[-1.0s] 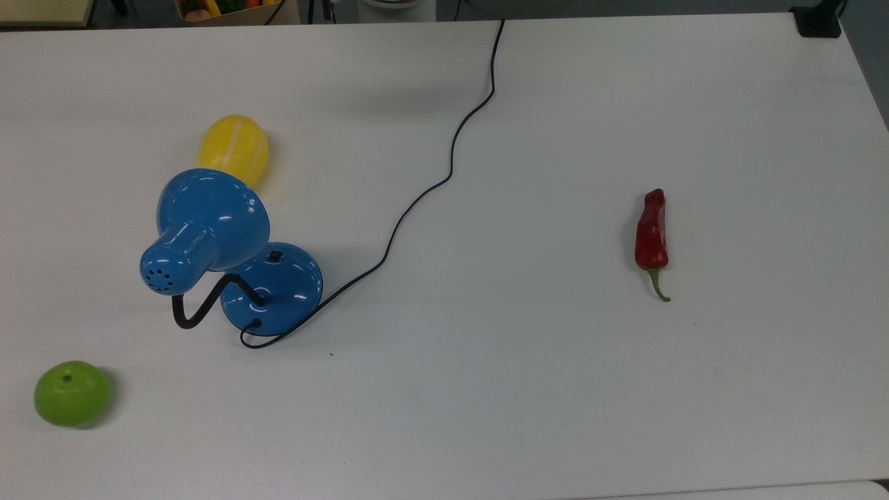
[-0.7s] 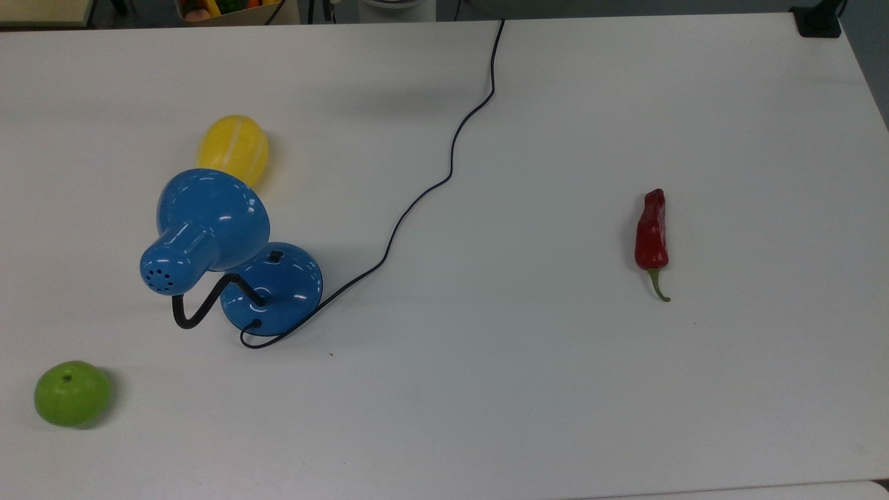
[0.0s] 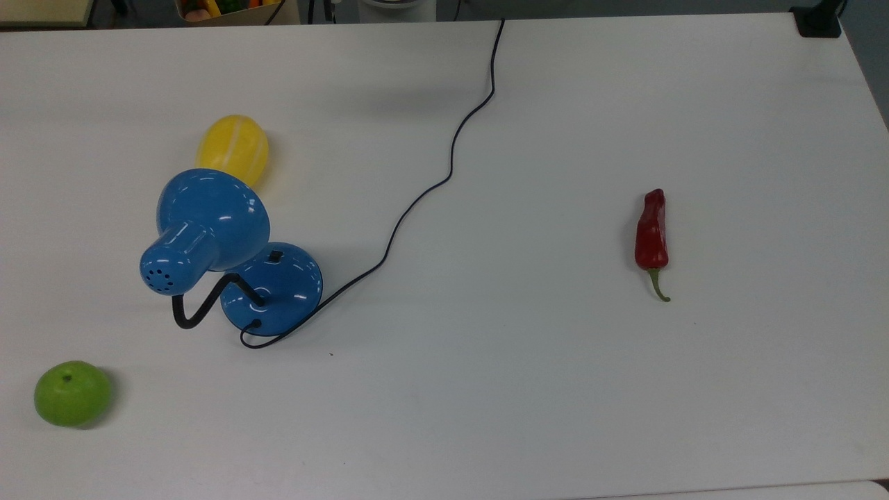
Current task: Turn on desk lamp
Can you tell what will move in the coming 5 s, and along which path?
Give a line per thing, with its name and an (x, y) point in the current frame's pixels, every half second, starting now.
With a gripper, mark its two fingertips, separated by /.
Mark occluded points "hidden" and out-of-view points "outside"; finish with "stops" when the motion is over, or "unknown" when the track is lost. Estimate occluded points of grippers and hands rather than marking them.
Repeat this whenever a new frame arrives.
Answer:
gripper: (253, 7)/(325, 16) (265, 14)/(317, 20) (292, 22)/(293, 22) (296, 47)/(296, 47) (298, 117)/(299, 117) (298, 187)/(299, 187) (284, 228)/(285, 228) (279, 241)/(279, 241) (278, 251)/(278, 251) (278, 258)/(278, 259) (278, 259)/(279, 260)

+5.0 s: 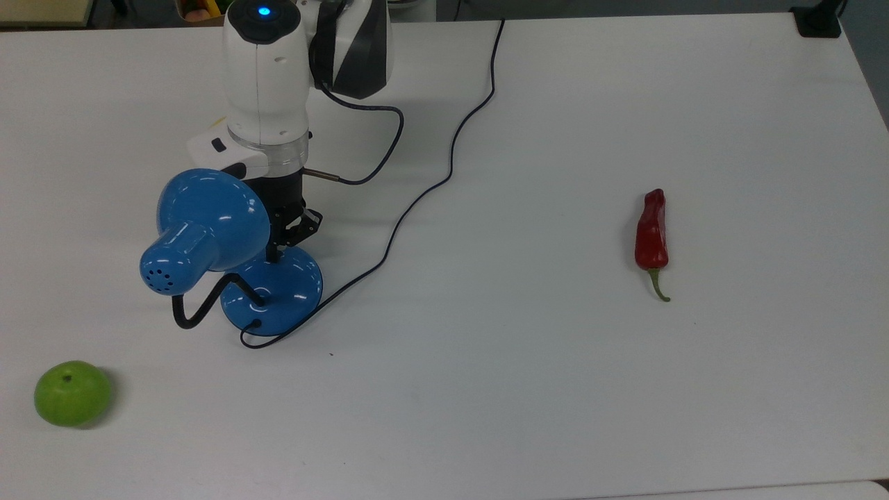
gripper: (278, 260)/(279, 260) (278, 263)/(278, 263) (278, 263)/(278, 263) (278, 263)/(278, 263) (277, 263)/(278, 264) (275, 265)/(275, 265) (280, 251)/(280, 251) (335, 168)/(336, 168) (361, 54)/(362, 54) (338, 3)/(347, 4) (309, 1)/(359, 7)

